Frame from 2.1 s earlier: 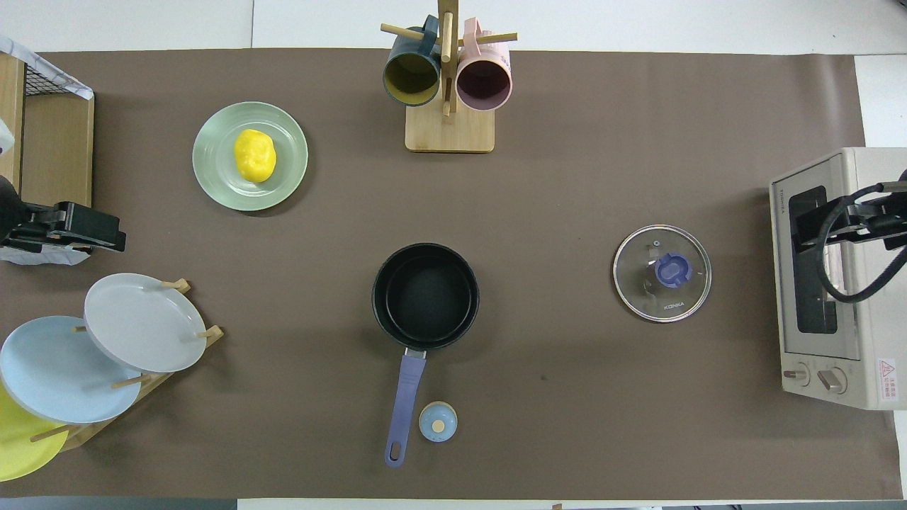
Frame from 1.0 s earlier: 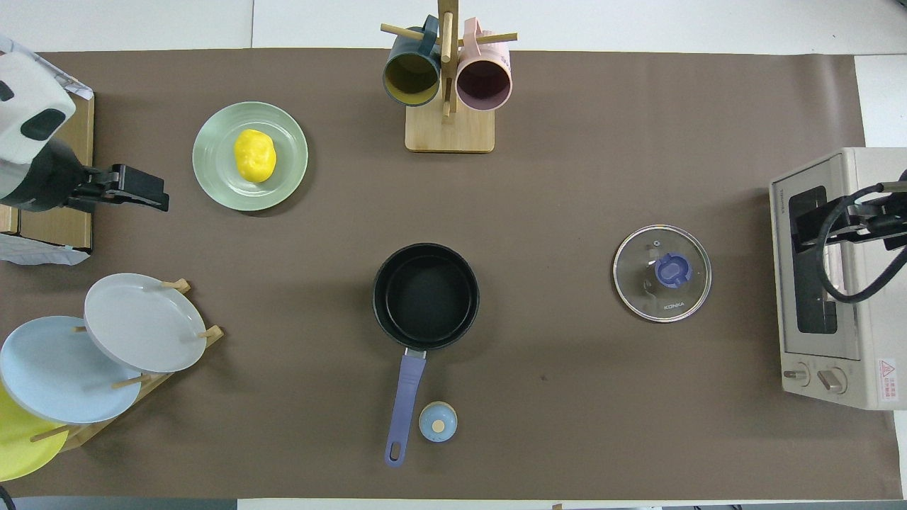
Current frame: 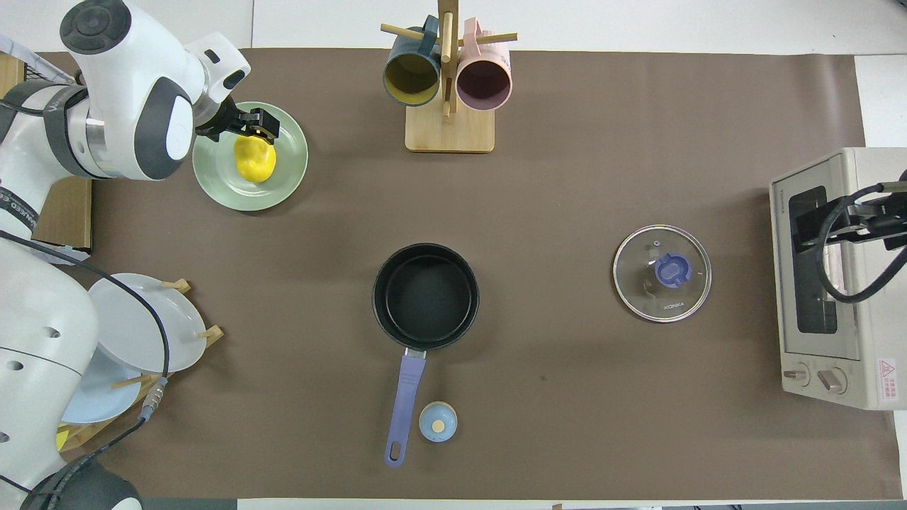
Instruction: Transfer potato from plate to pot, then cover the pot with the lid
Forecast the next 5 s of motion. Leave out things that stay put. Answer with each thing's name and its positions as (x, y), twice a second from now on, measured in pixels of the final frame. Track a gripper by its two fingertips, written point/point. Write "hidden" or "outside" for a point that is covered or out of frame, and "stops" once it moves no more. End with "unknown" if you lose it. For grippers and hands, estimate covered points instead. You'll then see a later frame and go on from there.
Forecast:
yellow potato: (255, 154) (255, 154) (253, 157) (271, 175) (316, 212) (397, 278) (421, 296) (424, 299) (425, 303) (427, 307) (430, 311)
robot's left gripper: (268, 135)/(217, 133) (273, 140)/(224, 139) (272, 145)/(229, 144) (265, 140)/(231, 141) (316, 174)/(272, 187) (423, 261)/(384, 271) (437, 273)/(401, 281) (436, 278)/(401, 283) (438, 283)/(403, 287) (441, 288)/(406, 290) (448, 295)/(408, 296)
robot's right gripper: (885, 241)/(800, 244) (885, 241)/(800, 244) (885, 241)/(800, 244) (885, 241)/(800, 244) (885, 241)/(800, 244) (885, 241)/(800, 244) (885, 241)/(800, 244) (873, 229)/(789, 233) (802, 212)/(731, 216) (727, 213)/(669, 218) (704, 242)/(651, 249)

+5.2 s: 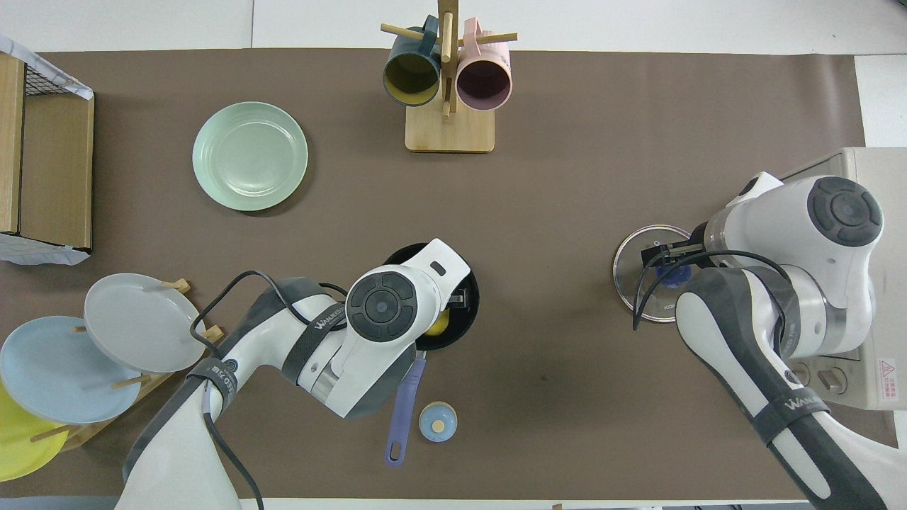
glass lid with blue knob: (662, 273) (662, 273) (662, 273) (662, 273) (662, 273) (662, 273) (662, 273) (661, 265) (628, 246) (529, 259) (446, 275)
robot's left gripper: (452, 294)/(403, 296) (449, 289)/(398, 291) (409, 251)/(352, 255) (277, 206)/(210, 212) (160, 223)/(85, 226) (145, 233)/(65, 236) (152, 231)/(74, 234) (158, 233)/(80, 235) (163, 238)/(85, 239) stops
robot's right gripper: (701, 253)/(649, 260) (699, 255)/(648, 266) (695, 261)/(646, 272) (697, 262)/(648, 274) (693, 263)/(645, 275) (690, 264)/(646, 275) (683, 265)/(650, 274) (689, 254)/(655, 263) (662, 235)/(623, 243) (552, 251)/(508, 253) (458, 283)/(417, 282)

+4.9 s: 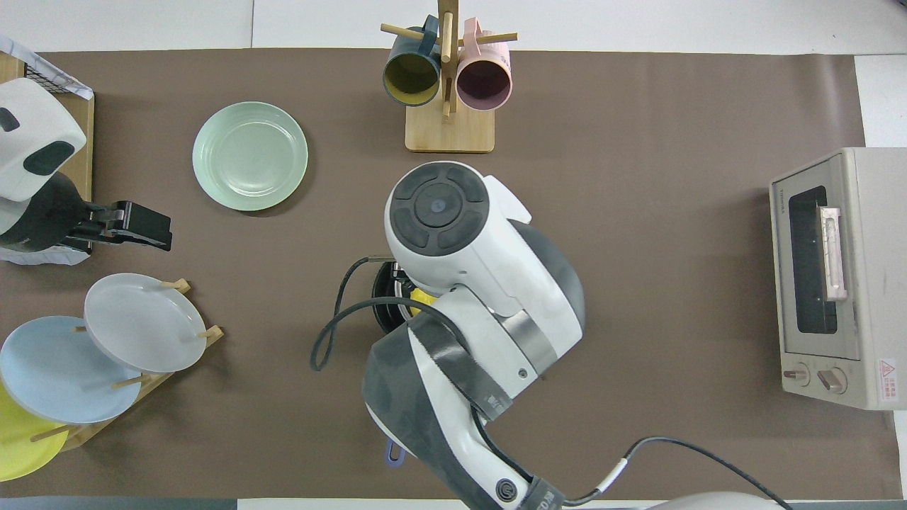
glass lid with blue knob: (446, 275) hidden hidden hidden hidden (427, 295) stops
robot's right gripper: (473, 281)/(430, 280) (444, 285)/(404, 284) (445, 291)/(406, 290) (442, 291)/(403, 290) (443, 293)/(404, 292) (464, 279)/(407, 276) (533, 230)/(471, 230) (685, 189)/(617, 188) (772, 212)/(696, 215) (803, 227)/(726, 234) (828, 235)/(749, 239)

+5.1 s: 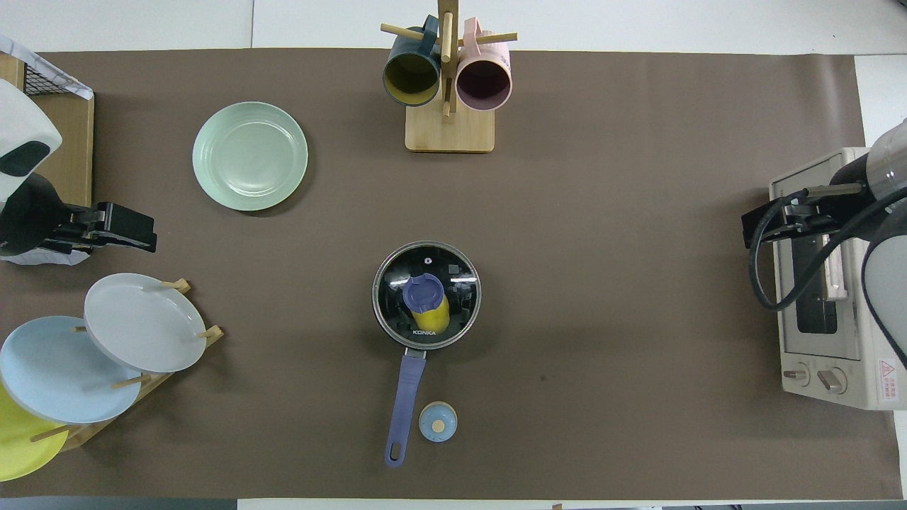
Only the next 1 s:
robot's right gripper: (832, 235)/(752, 239) (861, 232)/(781, 232) (864, 231)/(784, 233)

